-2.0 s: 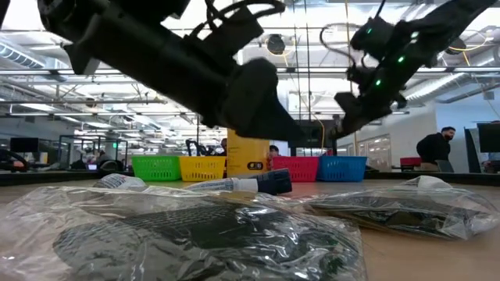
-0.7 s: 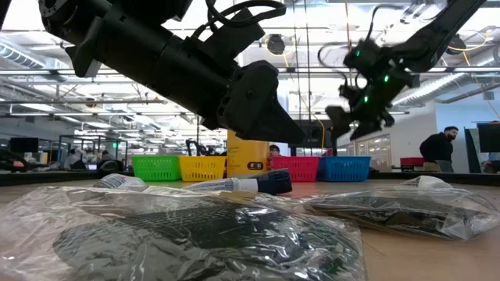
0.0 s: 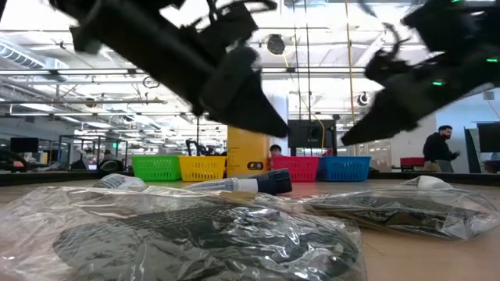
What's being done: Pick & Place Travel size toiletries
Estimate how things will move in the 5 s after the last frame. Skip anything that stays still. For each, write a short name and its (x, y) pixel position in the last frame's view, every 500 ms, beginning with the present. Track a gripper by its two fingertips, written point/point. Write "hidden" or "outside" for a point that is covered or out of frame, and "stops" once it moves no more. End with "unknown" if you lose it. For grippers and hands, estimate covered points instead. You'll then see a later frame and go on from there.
white toothpaste tube: (120, 183) (123, 183) (126, 183) (127, 168) (126, 130) (125, 100) hidden hidden hidden hidden hidden
robot's left gripper: (266, 128)/(286, 131) (158, 124)/(157, 110) (125, 162)/(85, 172) (154, 196)/(125, 212) (117, 196)/(111, 198) (143, 103)/(145, 103) (170, 133)/(172, 133) (159, 159)/(167, 161) (180, 110)/(191, 107) (199, 67)/(193, 50) (203, 66)/(197, 52)
robot's right gripper: (345, 135)/(347, 138) (359, 145)/(353, 145) (361, 146)/(354, 146) (361, 145)/(354, 146) (359, 145)/(353, 146) (359, 146)/(352, 146) (360, 147)/(353, 147) (360, 147)/(353, 147) (386, 141)/(362, 142) (468, 151)/(410, 162) (460, 175)/(394, 181)

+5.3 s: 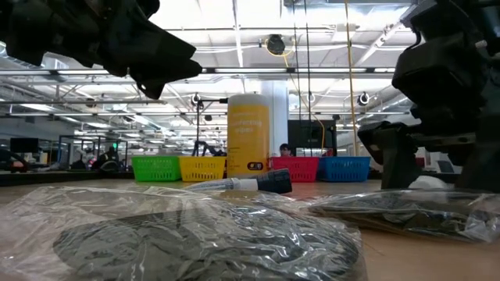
white toothpaste tube: (427, 185) (395, 176) (354, 111) (350, 91) (356, 85) (358, 81) (333, 88) (268, 110) (204, 132) (165, 145) hidden
robot's left gripper: (204, 68)/(196, 52) (211, 28)/(204, 17) outside (325, 16)/(320, 49) (337, 47)/(337, 81) (349, 60)/(349, 79) (350, 63)/(349, 74) (260, 73)/(259, 82) (154, 99)/(158, 102) (159, 133)/(165, 135) (153, 141)/(166, 145)
robot's right gripper: (452, 208)/(394, 201) (403, 191)/(386, 188) (329, 100)/(326, 101) (338, 80)/(332, 83) (339, 79)/(333, 82) (337, 73)/(331, 77) (340, 68)/(326, 78) (381, 69)/(353, 92) (385, 84)/(364, 102) stops

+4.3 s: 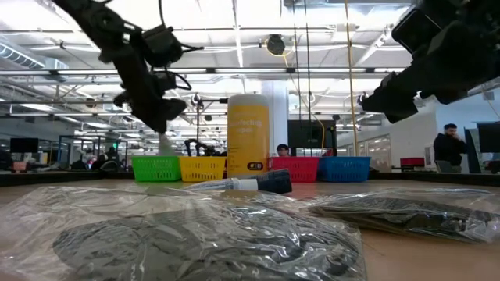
dark blue deodorant stick: (270, 183) (270, 183) (270, 183) (270, 183) (270, 183) (270, 183) (270, 183) (270, 183) (273, 175) (292, 135) (311, 96)
robot's left gripper: (161, 131)/(166, 132) (155, 141)/(164, 144) (176, 115)/(189, 115) (224, 75)/(229, 68) (247, 107)/(250, 102) (255, 124)/(259, 118) (250, 114)/(253, 110) (178, 101)/(181, 100) (166, 121)/(170, 121) (169, 124)/(173, 123) (176, 120)/(181, 119)
robot's right gripper: (385, 82)/(364, 101) (385, 81)/(364, 100) (375, 86)/(358, 100) (367, 87)/(347, 100) (349, 124)/(325, 129) (324, 139)/(309, 144) (296, 154)/(293, 155) (282, 176)/(277, 175) (278, 194)/(276, 189) (337, 97)/(340, 96) (335, 89)/(340, 91)

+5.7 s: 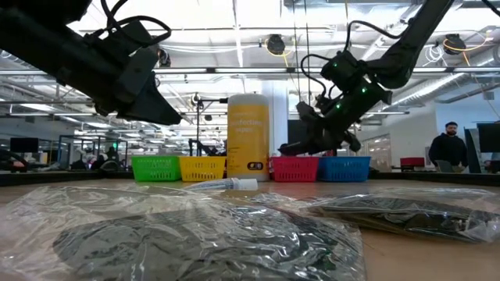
white toothpaste tube: (222, 186) (222, 186) (222, 186) (222, 186) (222, 186) (220, 185) (185, 150) (157, 130) hidden hidden hidden
robot's left gripper: (177, 121)/(182, 120) (178, 121)/(183, 119) (181, 115)/(186, 113) (169, 81)/(157, 73) (205, 95)/(198, 89) (221, 173)/(226, 180) (197, 175)/(197, 175) (157, 116)/(158, 116) (154, 154)/(155, 154) (153, 149)/(165, 150) (204, 120)/(215, 115)
robot's right gripper: (305, 143)/(312, 147) (299, 139)/(311, 145) (298, 106)/(303, 111) (386, 134)/(373, 135) (379, 134)/(368, 134) (379, 133)/(368, 135) (380, 134)/(368, 136) (379, 133)/(368, 135) (379, 134)/(368, 135) (379, 134)/(368, 135) (486, 114)/(425, 127)

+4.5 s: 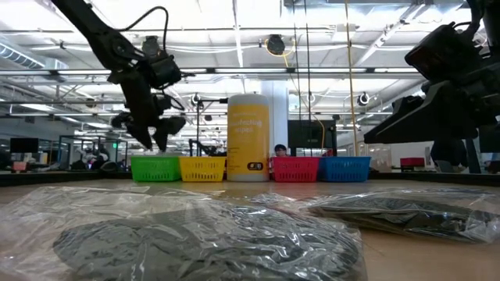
oval hairbrush in plastic wrap: (402, 212) (402, 212) (402, 212) (374, 194) (347, 177) (325, 162) (315, 150) (315, 128) (315, 116) (275, 106) (203, 105)
small comb in plastic wrap: (233, 197) (233, 197) (233, 197) (227, 196) (221, 194) (214, 193) (209, 194) stops
robot's left gripper: (153, 149)/(165, 150) (204, 120)/(215, 115) (238, 92)/(233, 78) (300, 191)/(302, 189) (299, 201)/(301, 201) (297, 203)/(300, 203) (265, 89)/(269, 90) (298, 65)/(307, 67) (309, 89)/(322, 81) (305, 93)/(305, 93) (193, 82)/(194, 82)
robot's right gripper: (379, 134)/(368, 135) (486, 114)/(425, 127) outside/(480, 174) (429, 186)/(369, 149) (485, 213)/(396, 165) (349, 158)/(331, 133) (341, 147)/(337, 143) (336, 107)/(335, 107) (336, 107)/(335, 107) (337, 108)/(334, 107) (342, 105)/(336, 105)

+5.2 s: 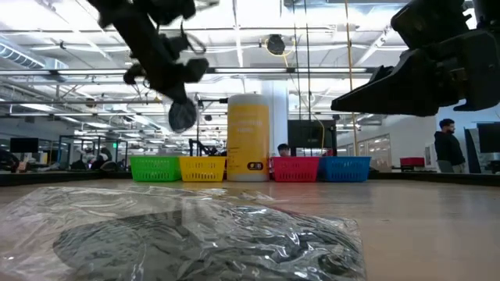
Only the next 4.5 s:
oval hairbrush in plastic wrap: (182, 116) (201, 137) (202, 157) (202, 158) hidden hidden hidden hidden hidden hidden
robot's left gripper: (185, 101)/(186, 101) (199, 126)/(200, 125) (202, 149)/(204, 148) (204, 127)/(214, 115) (230, 77)/(236, 65) (203, 117)/(199, 110) (208, 174)/(214, 174) (188, 192)/(195, 188) (194, 193)/(194, 193) (212, 132)/(212, 131)
robot's right gripper: (342, 105)/(336, 106) (344, 107)/(338, 107) (344, 107)/(338, 107) (344, 107)/(338, 107) (357, 105)/(343, 108) (378, 123)/(351, 123) (350, 156)/(317, 151) (356, 164)/(322, 158) (355, 162)/(321, 157) (357, 167)/(323, 161)

